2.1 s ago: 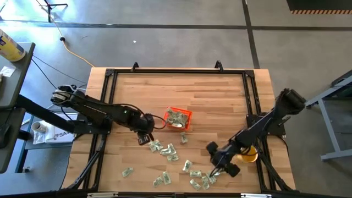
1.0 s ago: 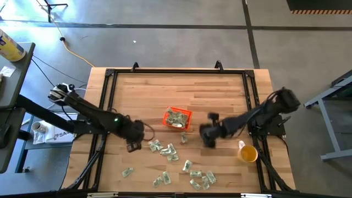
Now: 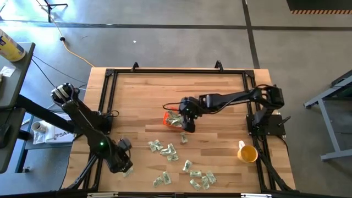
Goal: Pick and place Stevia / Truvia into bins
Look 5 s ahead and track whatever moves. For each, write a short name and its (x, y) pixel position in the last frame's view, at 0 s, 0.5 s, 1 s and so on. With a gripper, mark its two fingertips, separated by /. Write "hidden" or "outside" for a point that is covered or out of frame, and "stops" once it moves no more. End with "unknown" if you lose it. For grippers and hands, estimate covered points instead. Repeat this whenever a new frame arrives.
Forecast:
green and white sweetener packet: (128, 172) hidden hidden hidden (173, 114) (177, 115) stops
green and white sweetener packet: (211, 177) (211, 177) (211, 177) (211, 177) (211, 177) (211, 177) (211, 177) (211, 178) (208, 175) (201, 155) (207, 134)
robot's left gripper: (124, 157)/(129, 163) (124, 166)/(128, 175) (128, 158)/(128, 160) (138, 121)/(139, 122) (168, 106)/(168, 107) (164, 113)/(167, 120) (143, 115)/(147, 123) (138, 117)/(141, 124) (138, 117)/(141, 124) (133, 115)/(137, 122) (127, 109)/(130, 116)
robot's right gripper: (182, 123)/(183, 115) (193, 119)/(195, 109) (196, 112)/(198, 103) (197, 109)/(201, 100) (207, 114)/(212, 105) (206, 118)/(211, 109) (215, 148)/(215, 137) (210, 178)/(212, 168) (215, 171)/(216, 164) (208, 139)/(208, 138) (197, 111)/(197, 111)

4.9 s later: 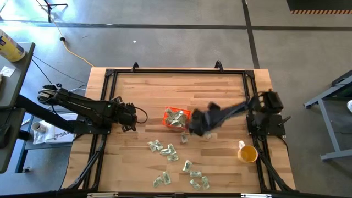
green and white sweetener packet: (207, 134) (207, 133) (207, 135) (208, 136) hidden hidden hidden (175, 117) stops
robot's left gripper: (127, 109)/(130, 117) (136, 110)/(140, 117) (140, 112)/(144, 118) (140, 112)/(144, 119) (140, 114)/(144, 121) (141, 115)/(144, 122) (143, 126)/(146, 132) (145, 142)/(151, 145) (149, 148)/(156, 148) (141, 141)/(144, 142) (149, 113)/(149, 114)
robot's right gripper: (204, 116)/(204, 116) (201, 114)/(201, 113) (202, 131)/(206, 122) (204, 135)/(208, 129) (204, 137)/(206, 136) (184, 107)/(184, 107) (176, 114)/(178, 111) (195, 115)/(200, 107) (197, 117)/(200, 109) (196, 117)/(200, 109) (203, 104)/(208, 99)

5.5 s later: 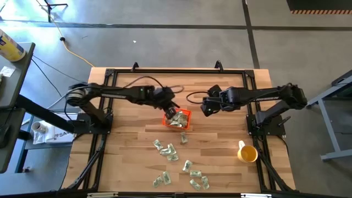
green and white sweetener packet: (184, 137) (184, 137) (184, 137) hidden hidden hidden hidden hidden hidden (178, 117) (178, 117)
robot's left gripper: (172, 106)/(173, 107) (168, 111)/(171, 117) (151, 96)/(155, 103) (140, 101)/(144, 106) (132, 107)/(135, 113) (131, 107)/(135, 113) (132, 106)/(136, 112) (136, 105)/(139, 111) (141, 105)/(144, 111) (153, 136)/(153, 142) (158, 140)/(158, 147)
robot's right gripper: (211, 101)/(217, 97) (209, 104)/(215, 100) (203, 120)/(207, 116) (186, 134)/(191, 130) (185, 144)/(188, 139) (183, 141)/(186, 139) (185, 140)/(185, 140) (182, 120)/(182, 120) (176, 123)/(182, 120) (193, 148)/(199, 138) (201, 153)/(209, 143)

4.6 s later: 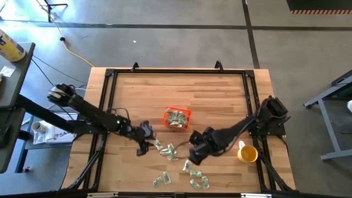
green and white sweetener packet: (158, 145) (158, 145) (158, 145) (158, 145) (158, 145) hidden hidden hidden hidden (181, 118) (181, 118)
robot's left gripper: (155, 140)/(155, 146) (158, 139)/(158, 146) (158, 137)/(158, 144) (156, 137)/(158, 144) (152, 143)/(154, 150) (155, 142)/(154, 150) (164, 140)/(160, 150) (160, 142)/(158, 147) (171, 127)/(170, 129) (174, 115)/(173, 120) (174, 125)/(175, 136)
robot's right gripper: (194, 151)/(200, 141) (202, 152)/(209, 142) (202, 145)/(209, 135) (206, 139)/(213, 129) (205, 137)/(213, 128) (205, 139)/(213, 130) (205, 140)/(213, 131) (204, 141)/(212, 132) (209, 144)/(217, 135) (208, 152)/(216, 143) (209, 176)/(212, 164)

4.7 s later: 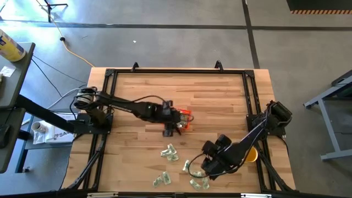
green and white sweetener packet: (205, 183) (205, 183) (205, 183) hidden hidden hidden hidden hidden hidden hidden (173, 117)
robot's left gripper: (176, 115)/(176, 124) (173, 128)/(175, 138) (173, 129)/(174, 137) (172, 129)/(173, 137) (164, 133)/(165, 140) (156, 133)/(157, 141) (145, 131)/(149, 138) (142, 131)/(147, 137) (141, 130)/(145, 136) (139, 134)/(143, 140) (149, 113)/(153, 119)
robot's right gripper: (207, 157)/(213, 146) (205, 186)/(209, 175) (208, 172)/(213, 162) (211, 154)/(213, 151) (199, 140)/(199, 140) (191, 125)/(191, 125) (200, 141)/(202, 134) (198, 144)/(197, 134) (197, 142)/(197, 134) (196, 139)/(196, 139) (183, 115)/(183, 115)

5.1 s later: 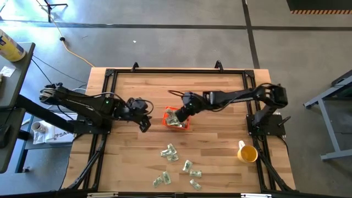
green and white sweetener packet: (166, 152) (166, 152) (166, 152) (166, 152) (166, 151) (167, 150) (175, 133) (180, 119) (178, 114) stops
robot's left gripper: (148, 112)/(152, 118) (150, 119)/(153, 125) (158, 139)/(159, 146) (163, 148)/(164, 158) (165, 147)/(166, 153) (163, 148)/(164, 149) (172, 125)/(172, 126) (174, 111)/(176, 117) (165, 129)/(167, 139) (160, 139)/(162, 148) (160, 138)/(162, 148)
robot's right gripper: (179, 114)/(180, 114) (179, 117)/(184, 113) (198, 139)/(202, 134) (208, 148)/(212, 142) (207, 147)/(211, 141) (207, 144)/(211, 139) (208, 144)/(212, 138) (209, 148)/(212, 143) (208, 168)/(208, 160) (201, 179)/(201, 171) (198, 176)/(197, 168)

